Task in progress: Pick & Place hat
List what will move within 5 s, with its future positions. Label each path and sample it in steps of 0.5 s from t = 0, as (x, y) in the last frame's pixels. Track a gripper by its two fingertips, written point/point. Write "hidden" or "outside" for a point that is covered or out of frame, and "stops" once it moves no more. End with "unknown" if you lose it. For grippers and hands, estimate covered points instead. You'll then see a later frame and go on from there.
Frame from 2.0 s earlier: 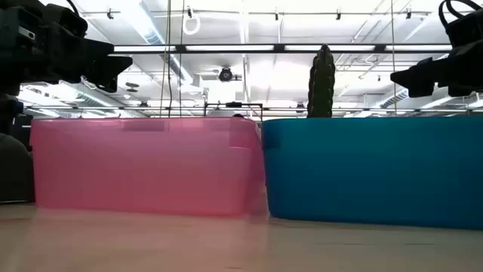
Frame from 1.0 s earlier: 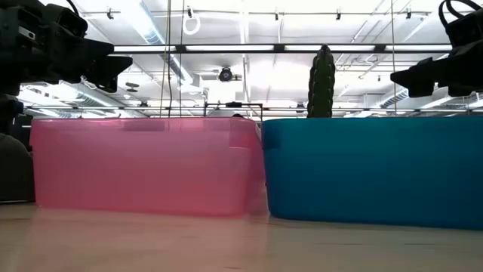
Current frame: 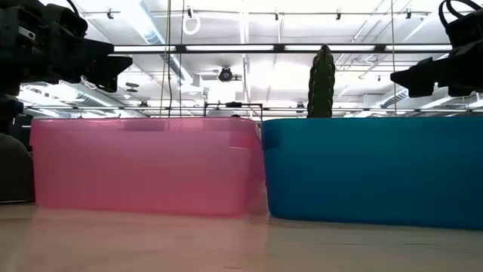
robot's right gripper: (412, 72)/(392, 78) (412, 72)/(392, 78) (412, 72)/(392, 78) (412, 72)/(392, 78) (412, 72)/(392, 78) (412, 72)/(392, 78) (412, 71)/(391, 77) (411, 21)/(394, 28) outside outside outside

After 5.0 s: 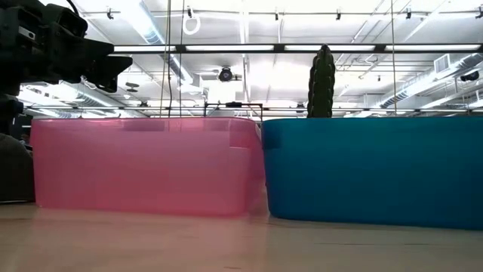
robot's right gripper: outside outside outside outside outside/(390, 5) (391, 48)/(396, 48) (374, 95)/(375, 90) (364, 100)/(366, 95) (360, 99)/(361, 96) (363, 127)/(360, 121) (368, 140)/(369, 138)

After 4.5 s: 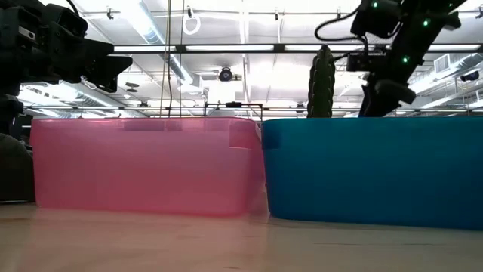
dark baseball cap: hidden hidden hidden hidden hidden hidden (371, 95) (370, 81) (364, 91) (340, 147) (340, 147)
robot's right gripper: (363, 127)/(360, 121) (368, 140)/(369, 138) (373, 164)/(374, 164) (378, 164)/(378, 164) (370, 121)/(370, 121) (365, 86)/(365, 86) (367, 69)/(367, 69) (357, 58)/(357, 59) (352, 45)/(351, 48) (356, 39)/(348, 50) (367, 61)/(355, 71)

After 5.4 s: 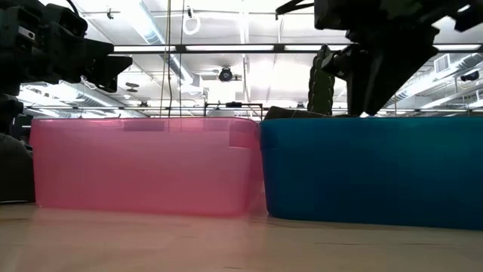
dark baseball cap: (340, 147) (343, 147) (364, 150) (379, 153) (396, 193) (399, 195) stops
blue plastic bin: (377, 172) (377, 172) (380, 172) (391, 172) stops
robot's right gripper: (372, 112)/(357, 115) (373, 125)/(368, 126) (376, 116)/(376, 116) (380, 114)/(379, 116) (398, 107)/(392, 115) (437, 64)/(436, 76) outside outside outside outside outside

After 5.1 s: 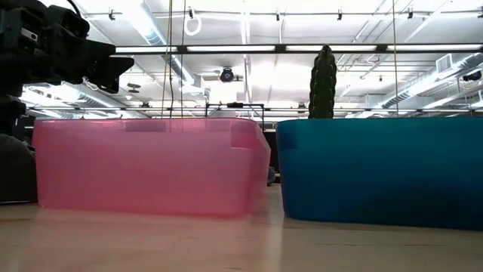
dark baseball cap: hidden hidden (429, 76) (416, 107) (403, 138) (392, 164) (392, 167) (395, 173) (399, 180) (401, 184) (402, 185)
robot's right gripper: outside outside (442, 43)/(442, 43) (368, 52)/(368, 52) (382, 90)/(382, 90) (381, 149)/(381, 149) (384, 124)/(375, 130) (317, 91)/(312, 95) (304, 128)/(304, 129) (314, 164)/(314, 164) (320, 134)/(320, 134)

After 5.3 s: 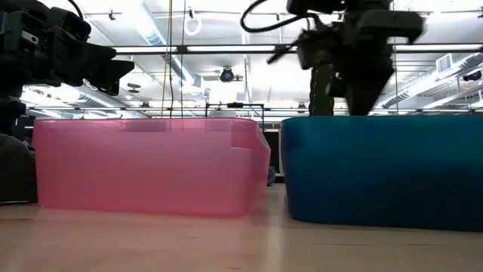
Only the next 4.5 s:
robot's left gripper: (132, 64)/(114, 53) (132, 64)/(114, 52) (132, 64)/(114, 52) (132, 64)/(114, 52) (132, 64)/(114, 52) (132, 64)/(114, 52) (132, 62)/(115, 50) (137, 65)/(124, 54) (140, 69)/(131, 59) (143, 76)/(138, 65)
robot's right gripper: (356, 128)/(356, 128) (390, 90)/(390, 90) (400, 164)/(400, 164) (401, 157)/(401, 157) (331, 95)/(331, 96) (287, 56)/(286, 58) (314, 20)/(313, 21) (383, 4)/(382, 6) (420, 4)/(418, 5) (406, 51)/(404, 52)

